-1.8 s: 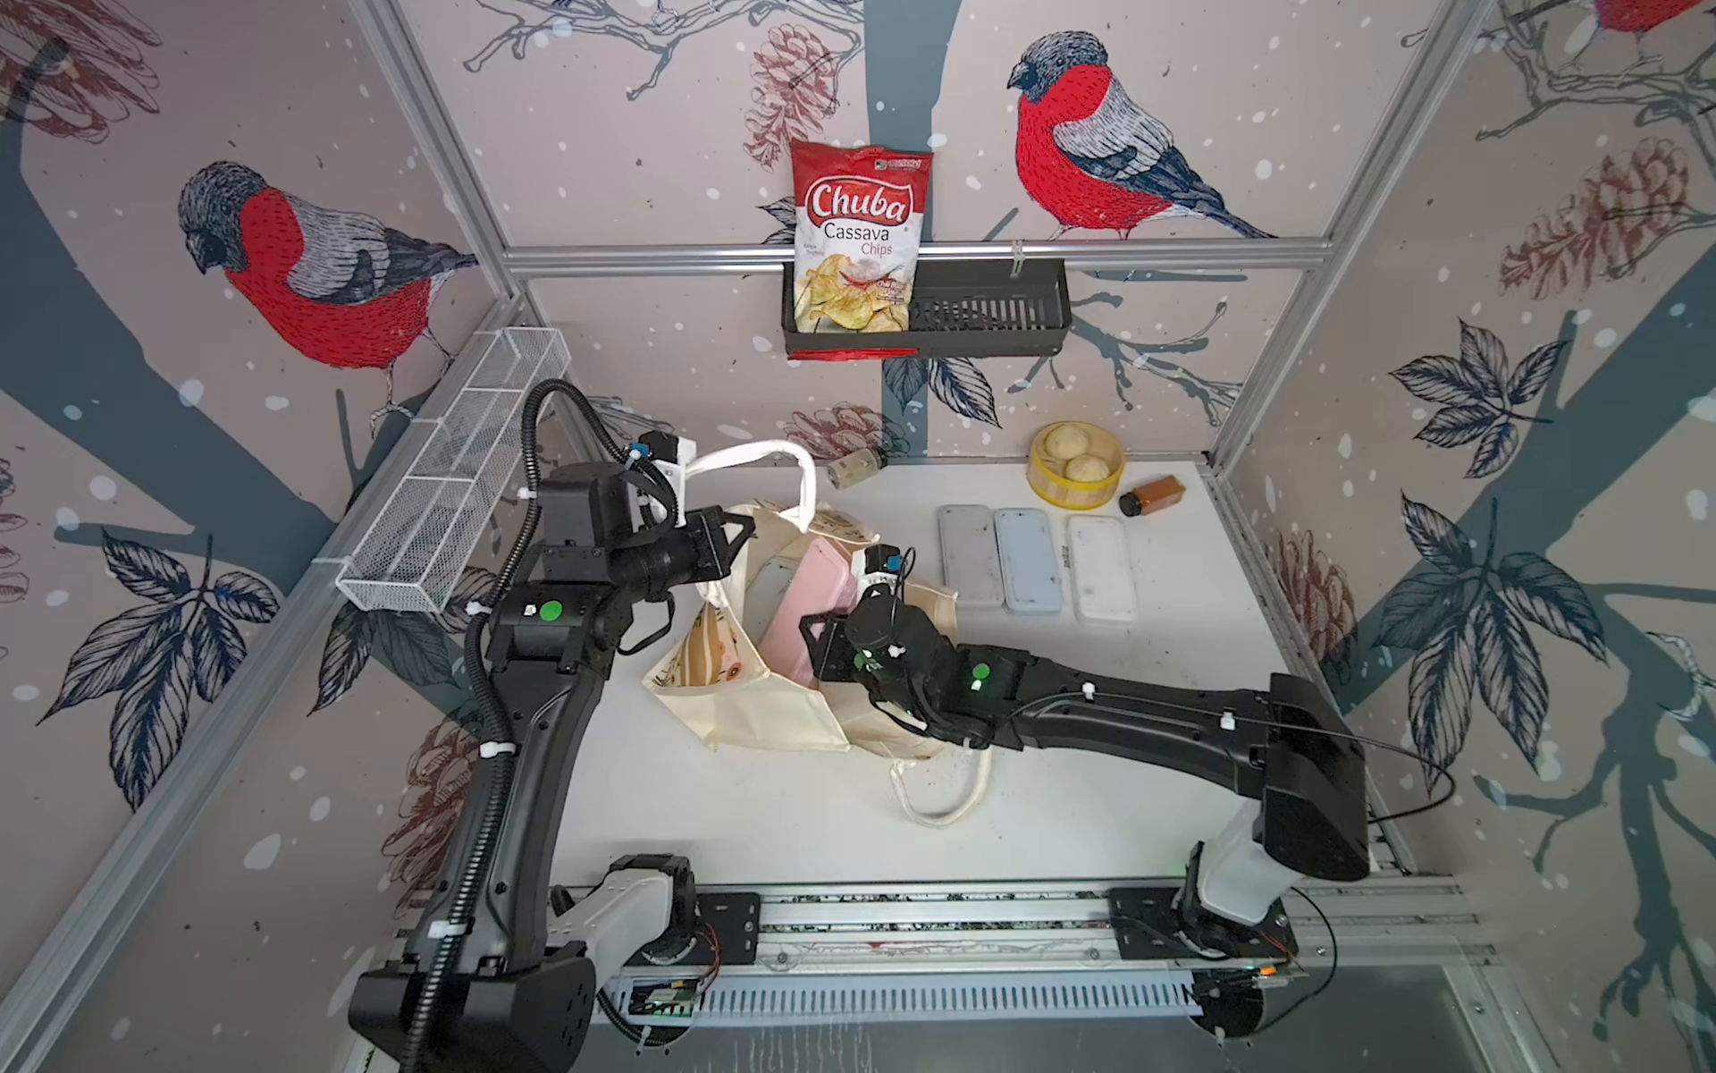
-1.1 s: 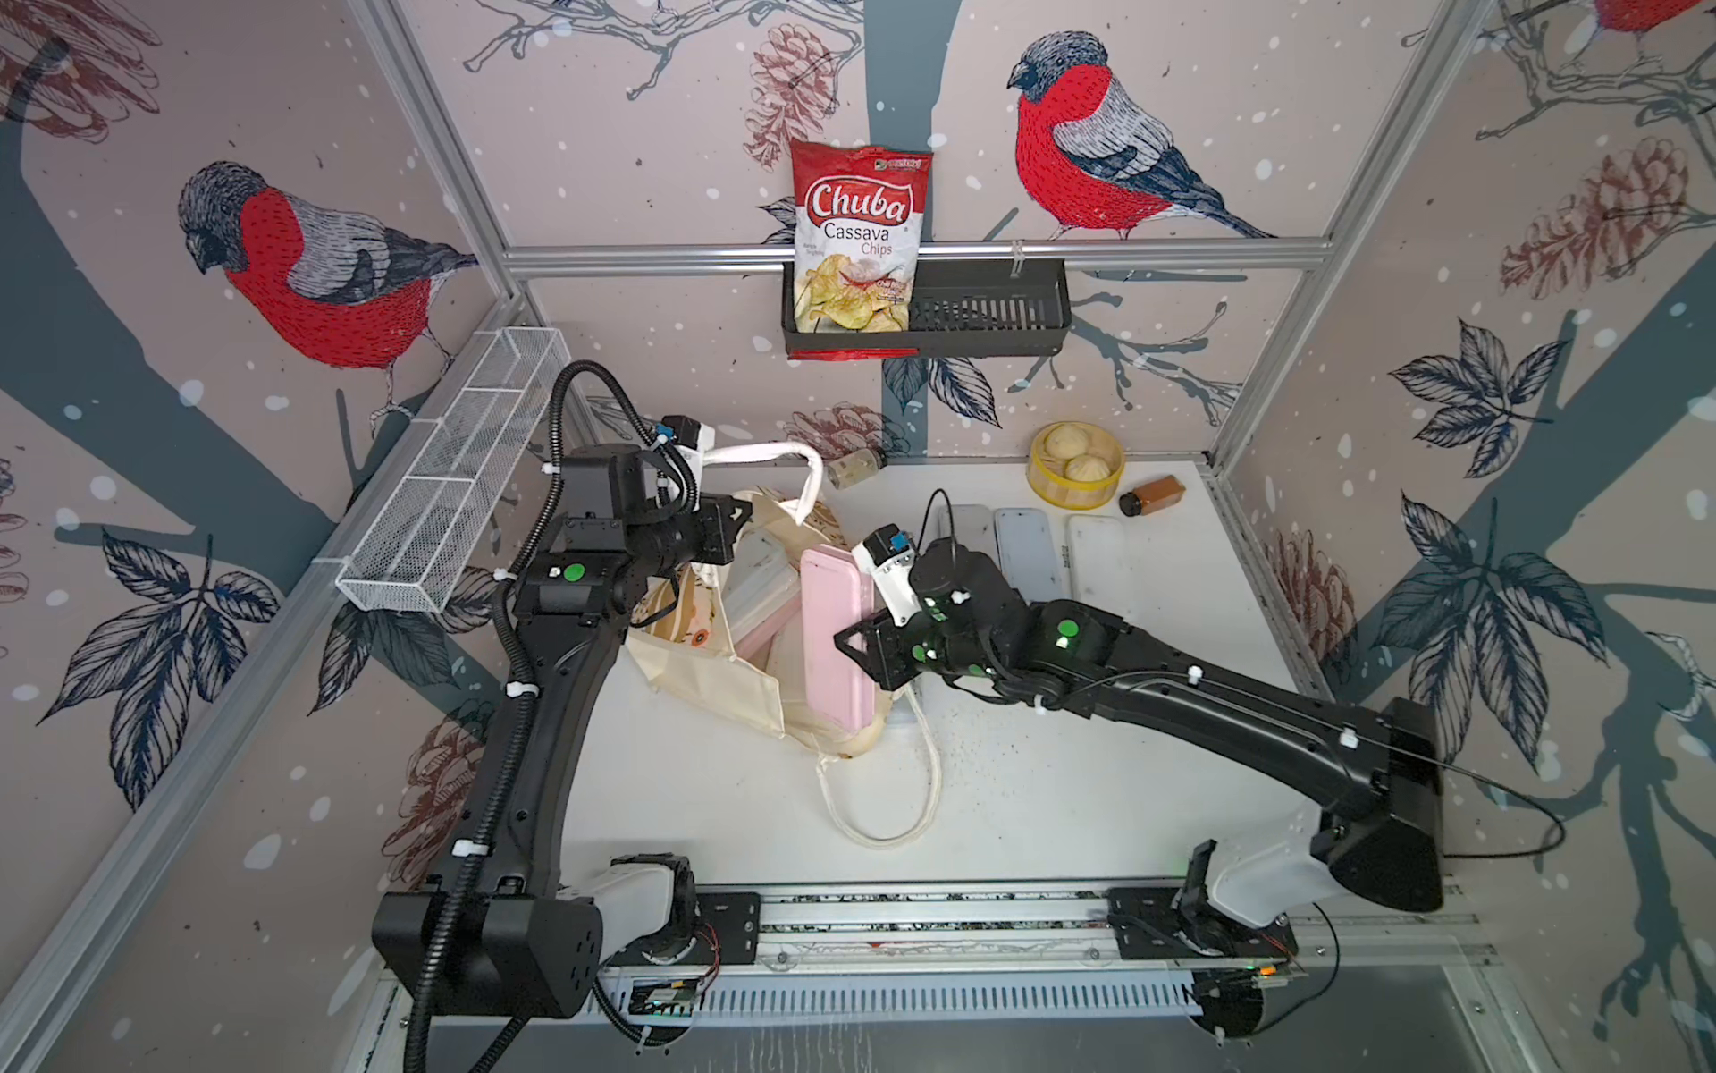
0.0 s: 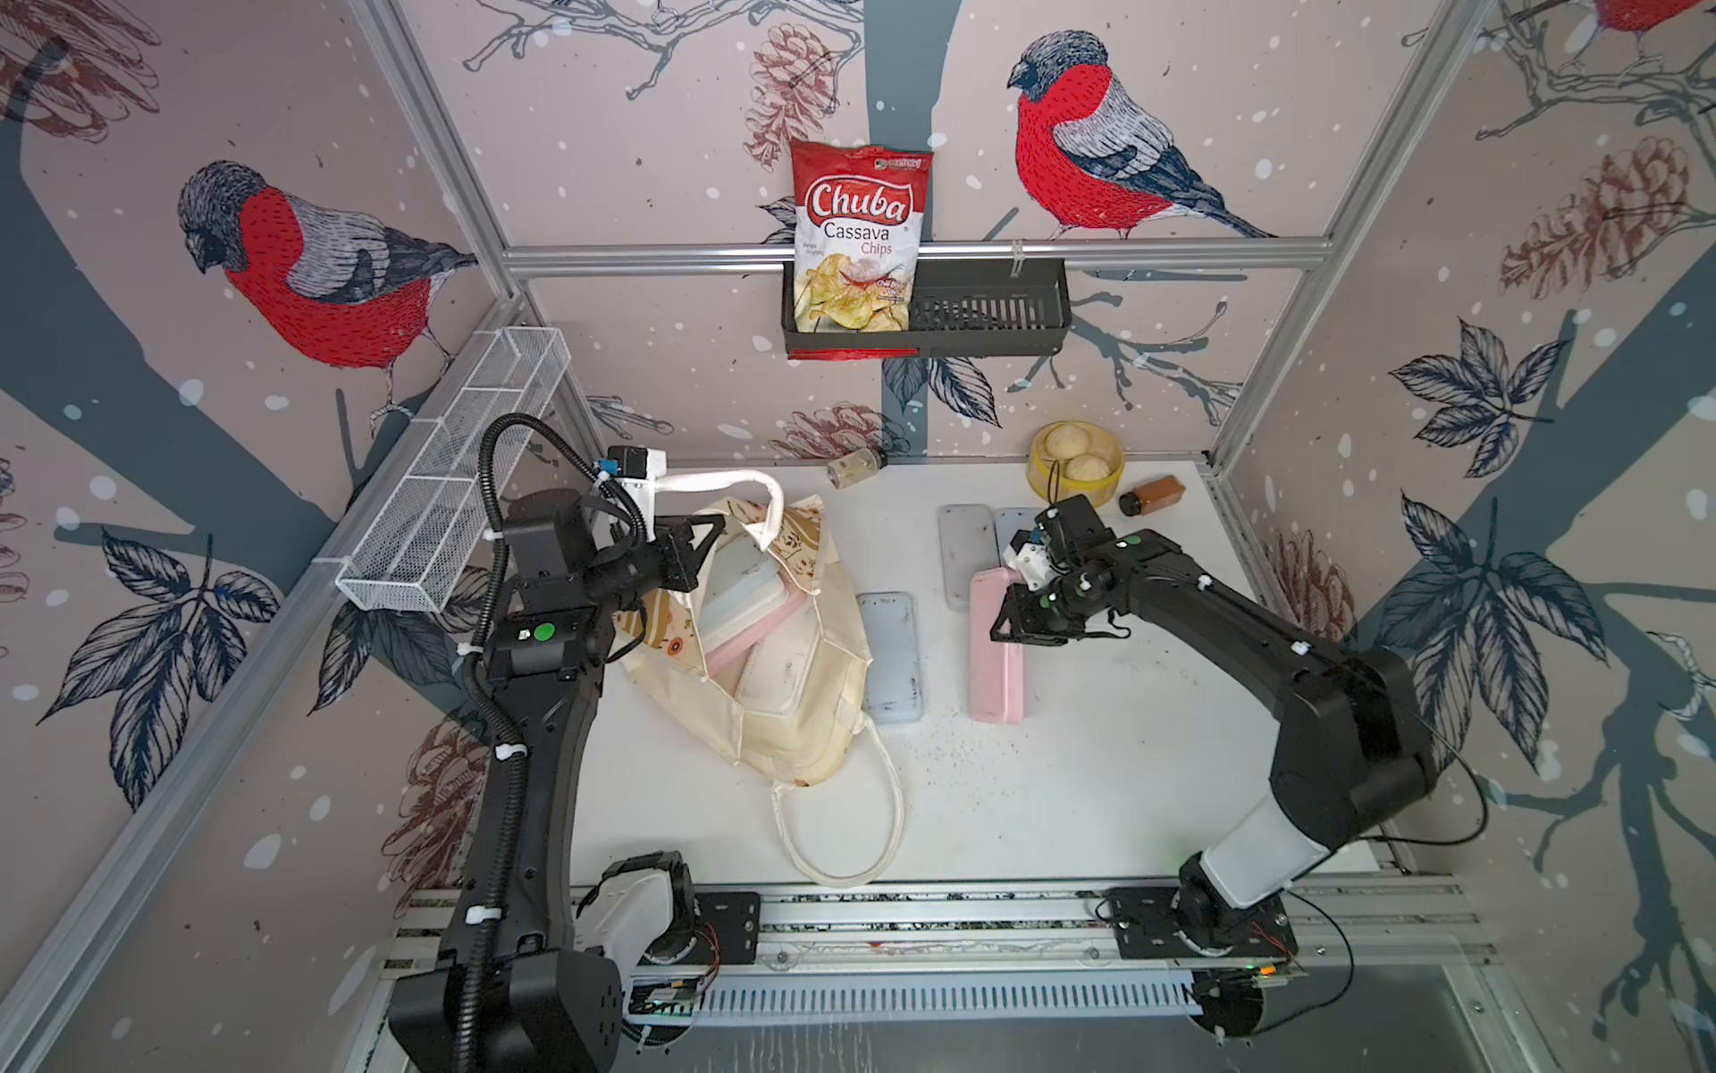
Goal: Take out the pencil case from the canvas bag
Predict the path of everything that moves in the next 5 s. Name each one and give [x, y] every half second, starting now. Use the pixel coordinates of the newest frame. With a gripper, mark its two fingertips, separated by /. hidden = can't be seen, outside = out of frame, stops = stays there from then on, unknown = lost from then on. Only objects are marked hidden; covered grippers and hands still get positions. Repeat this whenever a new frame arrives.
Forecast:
pink pencil case: [998, 646] [983, 657] [968, 668] [962, 671] stops
robot's right gripper: [992, 637]/[1009, 638] [963, 647]/[979, 648] [954, 655]/[976, 657] [962, 656]/[979, 660] [952, 655]/[970, 662] [955, 648]/[981, 656] [955, 647]/[982, 656] [952, 634]/[981, 639] [886, 650]/[919, 637] [818, 729]/[853, 695] [708, 711]/[757, 678]

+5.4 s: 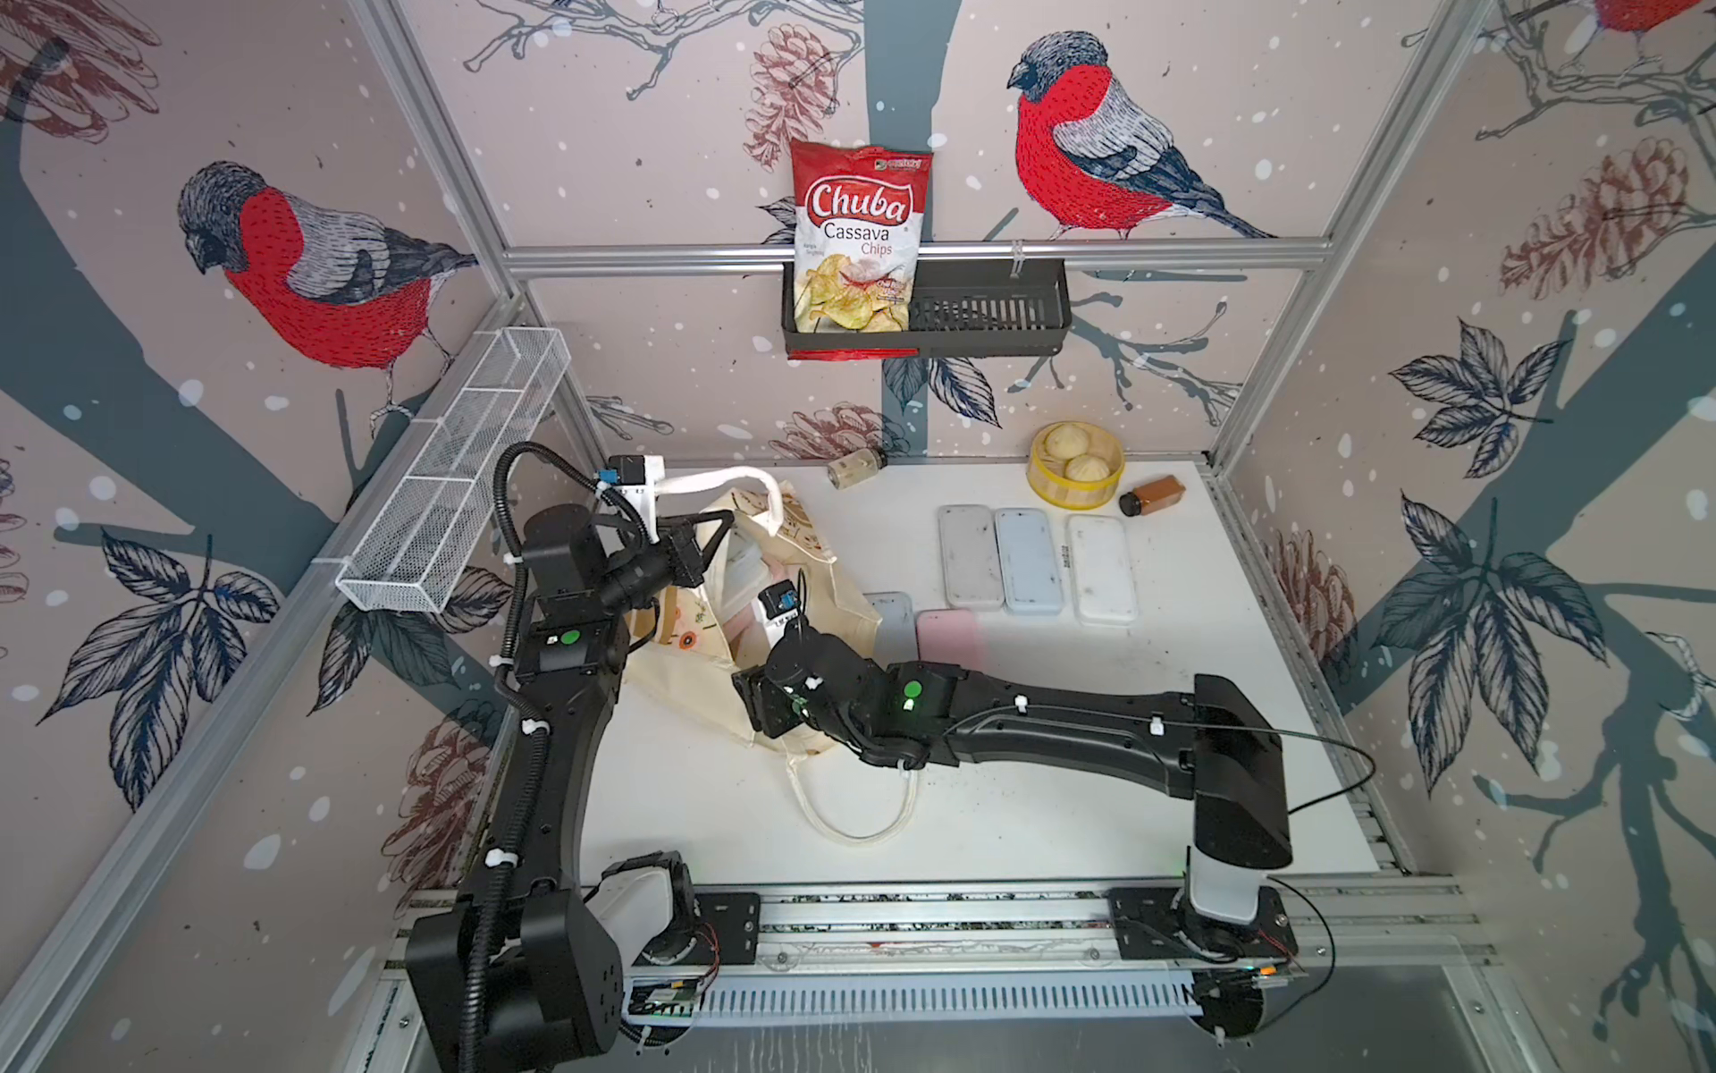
robot's right gripper: [734, 679]/[776, 658] [773, 677]/[805, 662] [761, 643]/[799, 631] [756, 627]/[800, 622] [776, 635]/[820, 641] [771, 643]/[813, 652] [761, 656]/[805, 665] [762, 660]/[806, 671] [773, 662]/[800, 676] [771, 654]/[795, 669] [769, 641]/[789, 658]

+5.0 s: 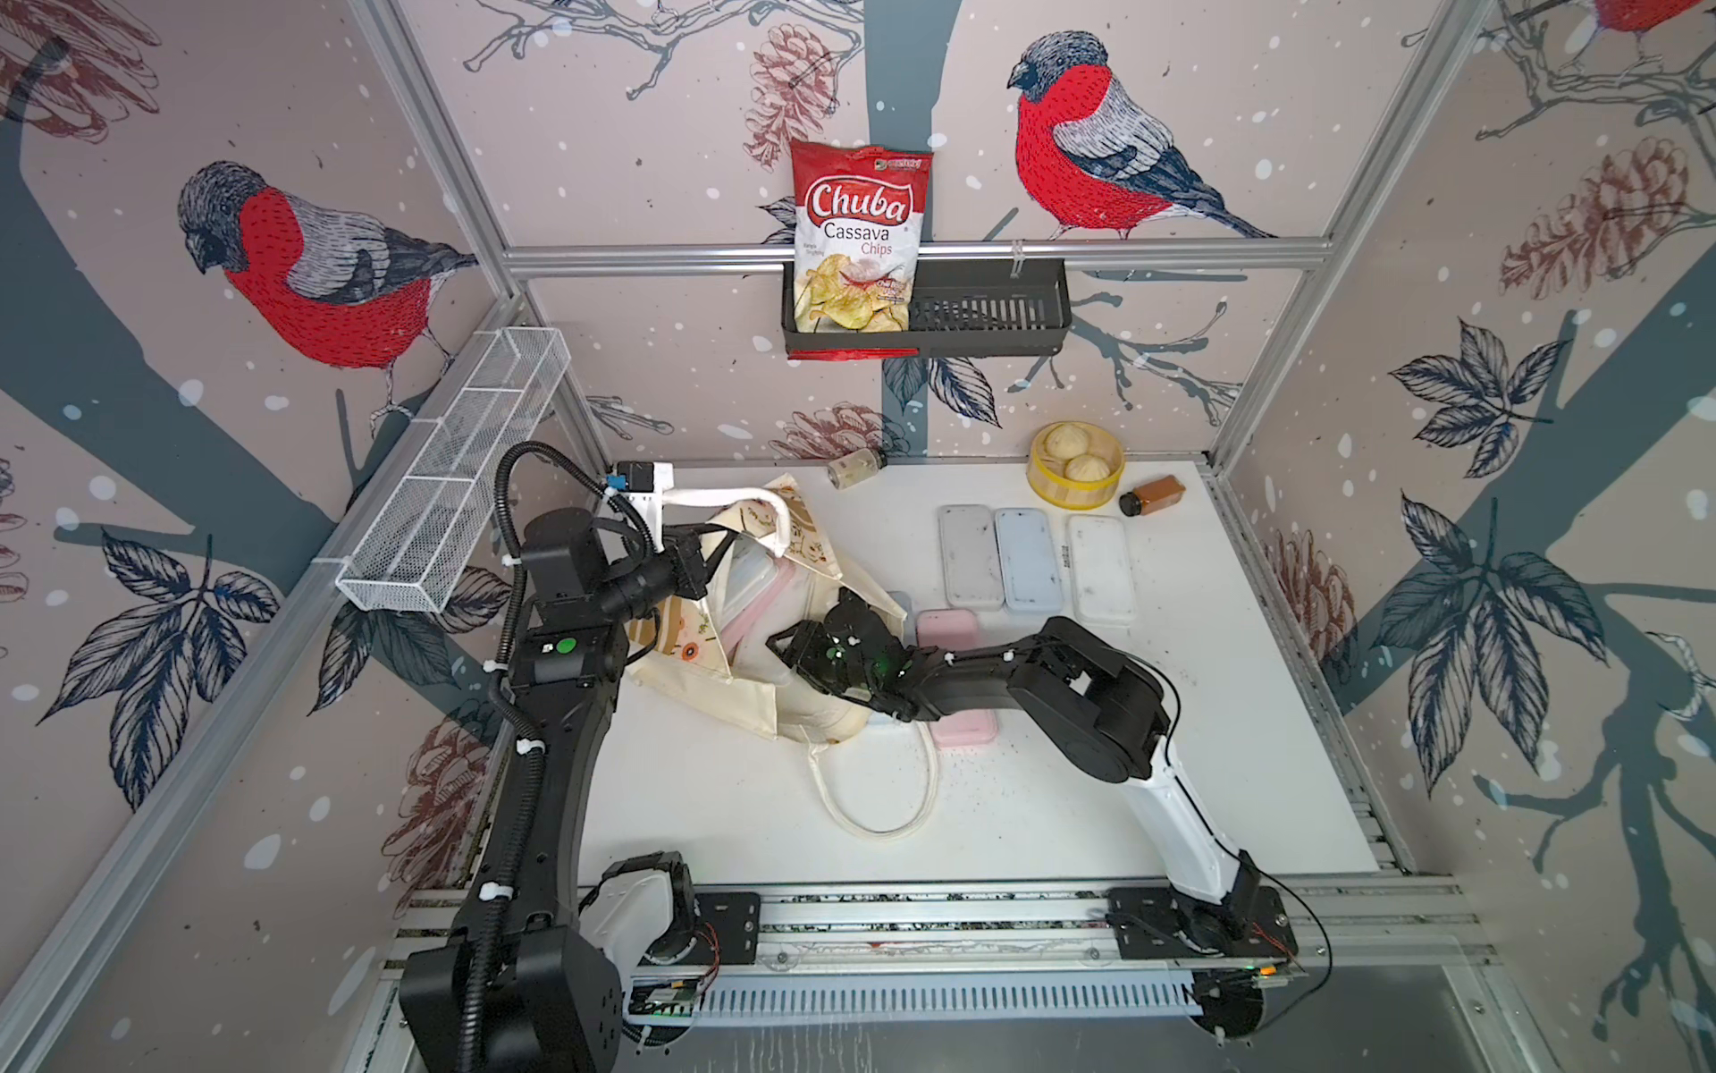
white pencil case: [775, 625] [775, 622] [779, 619] [792, 637] [818, 649] [936, 632] [1054, 614] [1055, 647] [1034, 667] [1019, 677] [1023, 682]
light blue pencil case: [745, 574] [743, 571] [723, 574] [721, 583] stops
robot's left gripper: [733, 524]/[735, 524] [728, 522]/[730, 522] [706, 515]/[708, 515] [701, 514]/[703, 513] stops
robot's right gripper: [769, 641]/[789, 658] [773, 646]/[785, 656] [771, 655]/[785, 663] [792, 669]/[809, 672] [832, 697]/[848, 692] [917, 650]/[932, 643] [1054, 652]/[1071, 655] [1061, 675]/[1079, 682] [1042, 700]/[1059, 705] [1029, 706]/[1048, 712] [1032, 701]/[1065, 711]

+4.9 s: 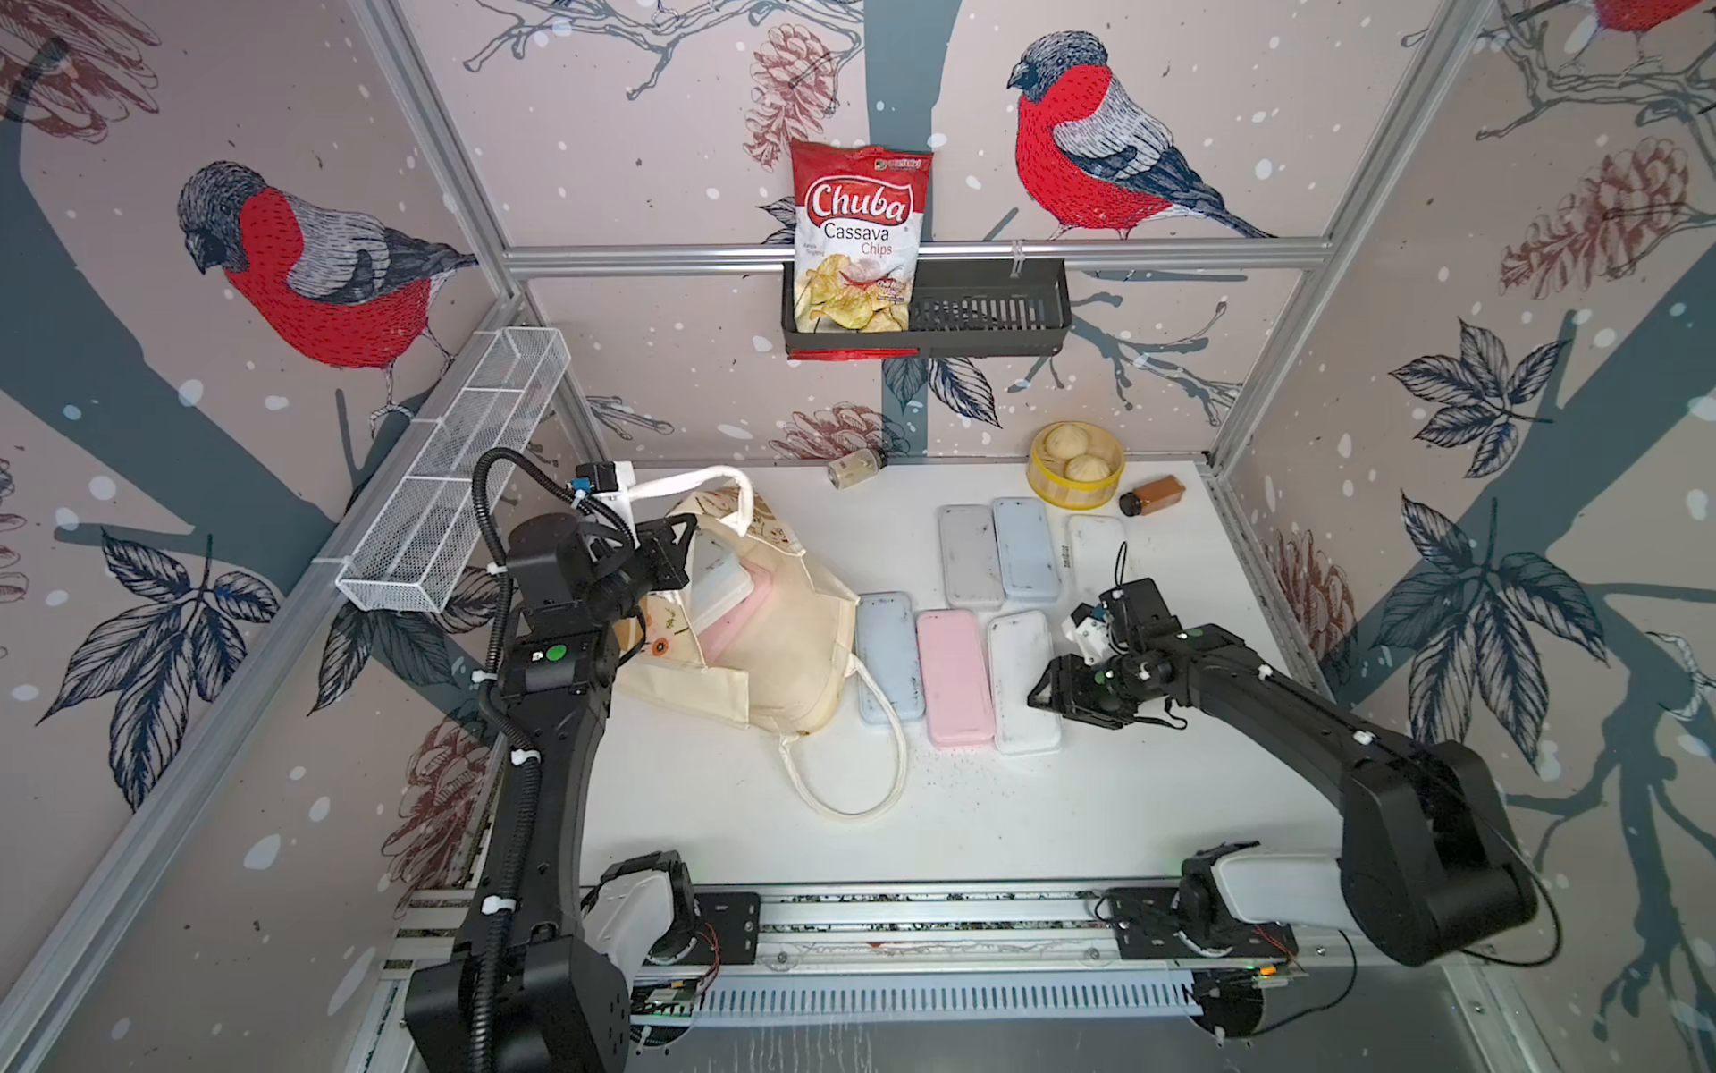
light blue pencil case: [713, 590] [713, 590] [716, 587] [732, 593] [743, 581] [750, 585] [743, 595] [741, 597] [743, 598] [743, 593] hidden
pink pencil case: [735, 617] [735, 617] [735, 614] [748, 622] [756, 617] [759, 627] [757, 637] stops
robot's left gripper: [689, 516]/[692, 516] [689, 516]/[692, 516] [696, 518]/[698, 518] [707, 519]/[709, 519] [725, 522]/[727, 522] [722, 521]/[724, 521] stops
robot's right gripper: [1030, 702]/[1062, 712] [1034, 695]/[1068, 707] [984, 664]/[1013, 662] [798, 683]/[829, 662] [721, 619]/[759, 615] [739, 615]/[775, 620] [702, 632]/[744, 619] [731, 642]/[768, 622] [741, 674]/[775, 641] [719, 600]/[769, 583] [720, 588]/[766, 594]

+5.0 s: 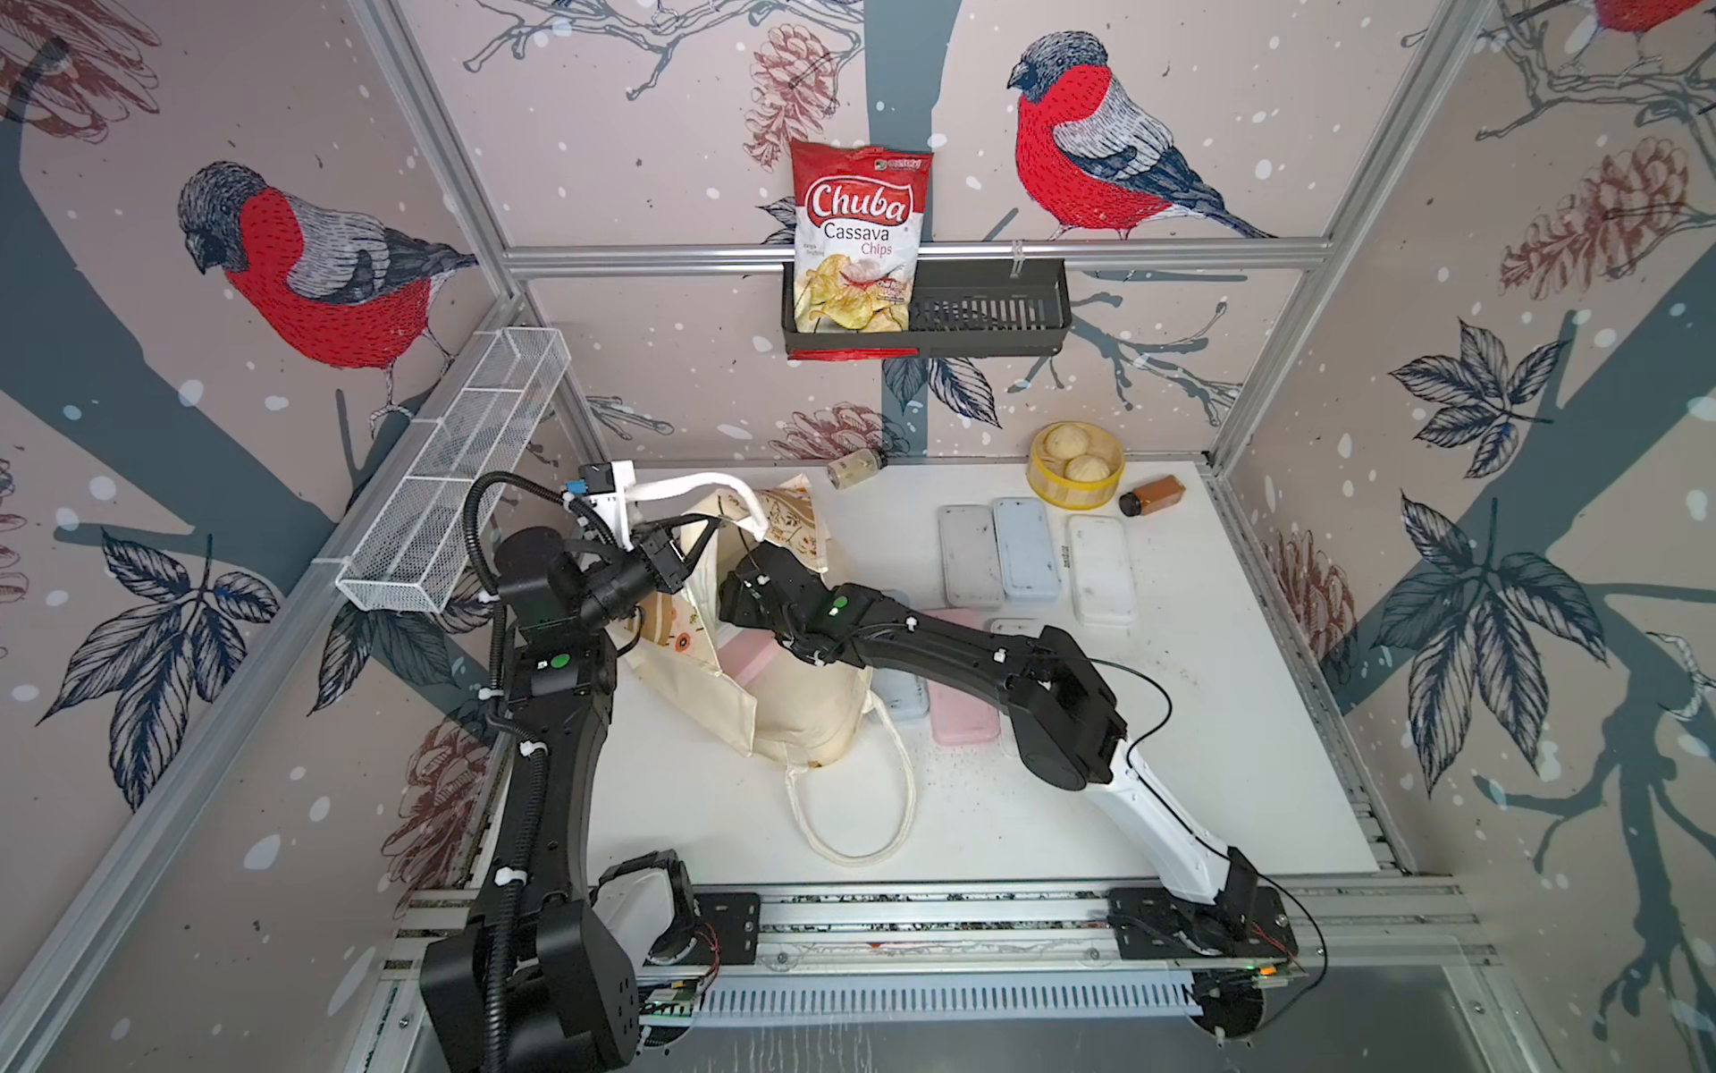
cream canvas bag: [753, 625] [759, 614] [759, 606] [759, 600] [761, 590] [767, 585] [775, 590] [775, 592] [775, 588] [777, 575] [782, 562]
pink pencil case: [759, 641] [756, 633] [753, 628] [751, 621] [753, 614] [761, 614] [775, 628] [775, 628] [773, 623] [774, 612] [777, 601]
robot's left gripper: [715, 513]/[716, 513] [715, 513]/[716, 513] [716, 515]/[717, 515] [718, 514]/[719, 514] [728, 517]/[729, 517] [727, 513]/[728, 513] [729, 517]/[730, 518] [730, 518]/[731, 519] [732, 522]/[733, 522] [744, 528]/[744, 528] [749, 526]/[750, 527]
robot's right gripper: [720, 588]/[766, 594] [708, 579]/[743, 596] [712, 576]/[738, 595] [710, 566]/[728, 583] [709, 559]/[726, 577] [703, 547]/[718, 558] [729, 554]/[748, 573] [737, 556]/[759, 581] [740, 558]/[763, 585] [740, 541]/[759, 567] [740, 523]/[757, 551]

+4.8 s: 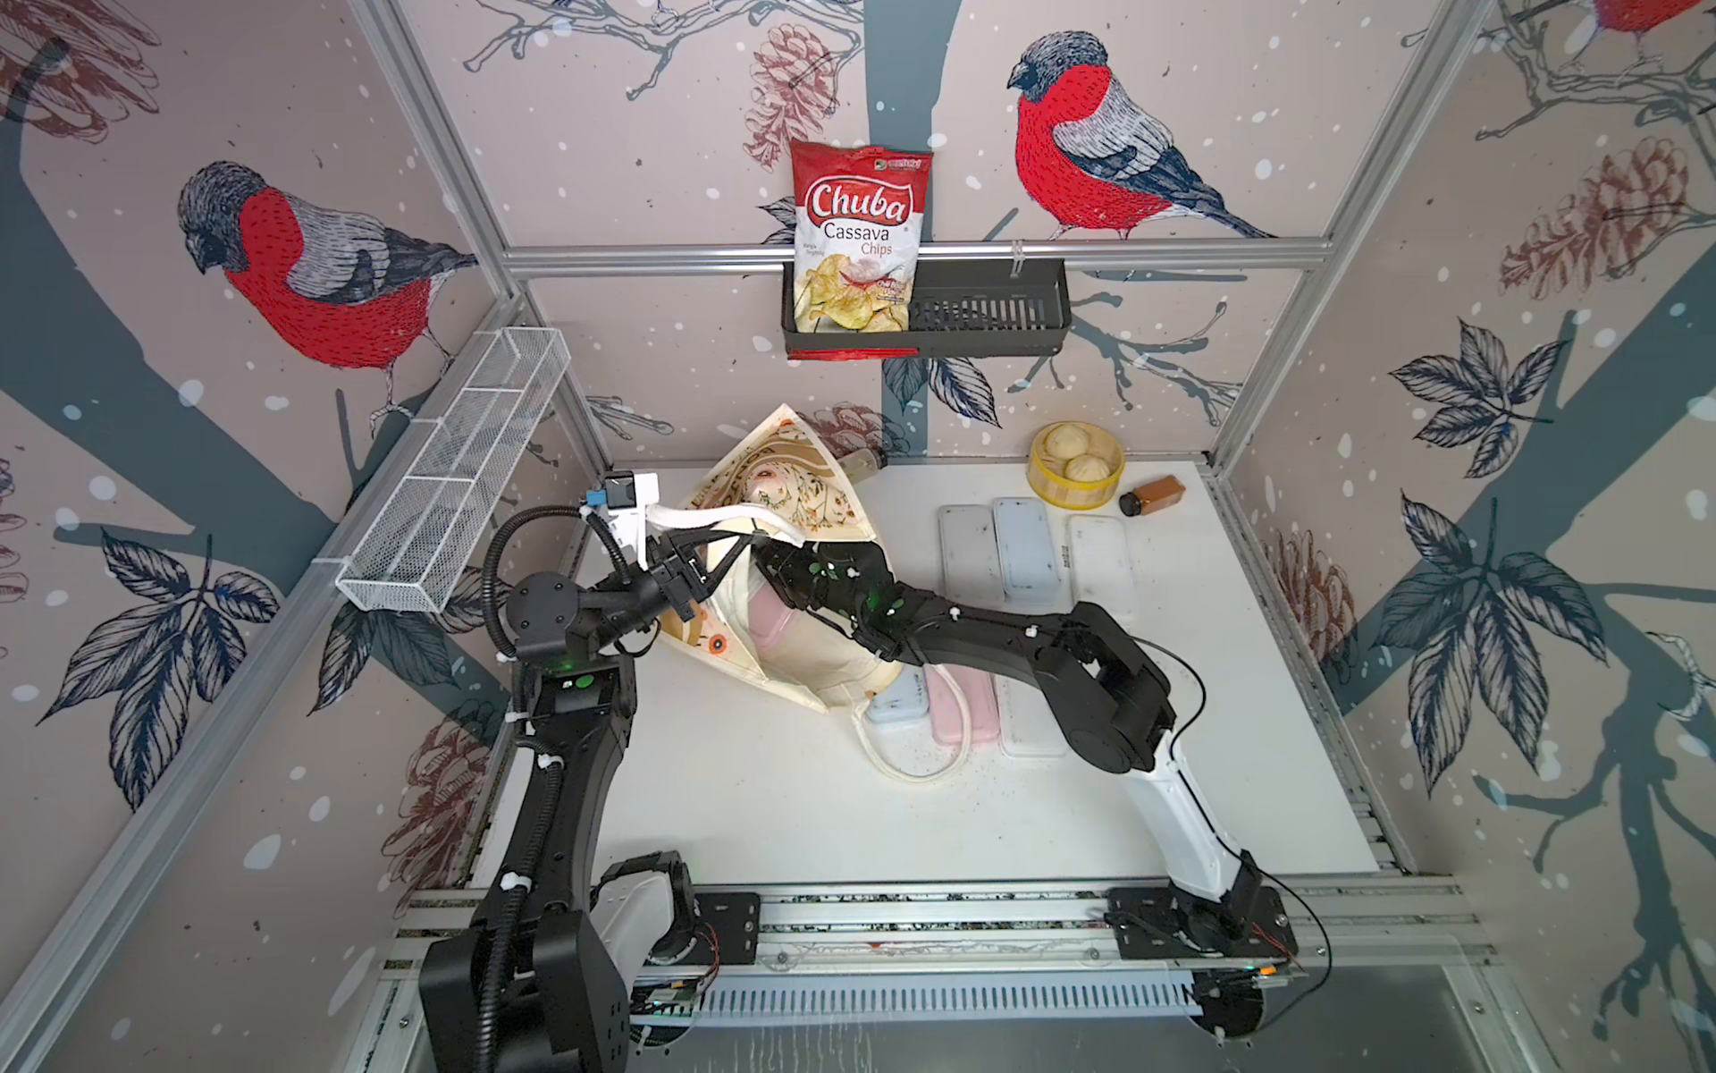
cream canvas bag: [783, 563] [781, 559] [782, 558] [783, 558] [797, 566] [801, 577] [784, 593] [768, 608] [773, 606] [761, 608] [746, 612]
light blue pencil case: [764, 561] [764, 558] [766, 558] [767, 558] [768, 563] [768, 570] [764, 579] [760, 589] [789, 593] [855, 598] [980, 604]
pink pencil case: [778, 604] [775, 597] [781, 598] [783, 598] [789, 604] [792, 613] [787, 624] [782, 634] [779, 642] [764, 629] [757, 616]
robot's left gripper: [749, 528]/[750, 529] [750, 527]/[751, 528] [753, 528]/[754, 529] [758, 533]/[759, 534] [755, 533]/[756, 534] [728, 516]/[729, 517] [719, 510]/[720, 511] [710, 505]/[711, 506] [704, 504]/[706, 504] stops
robot's right gripper: [743, 530]/[761, 558] [733, 528]/[751, 549] [739, 529]/[762, 542] [747, 528]/[761, 541] [760, 531]/[770, 540] [775, 536]/[786, 545] [758, 561]/[775, 564] [753, 584]/[773, 581] [799, 587]/[820, 582] [866, 591]/[885, 583] [1002, 575]/[1021, 574]

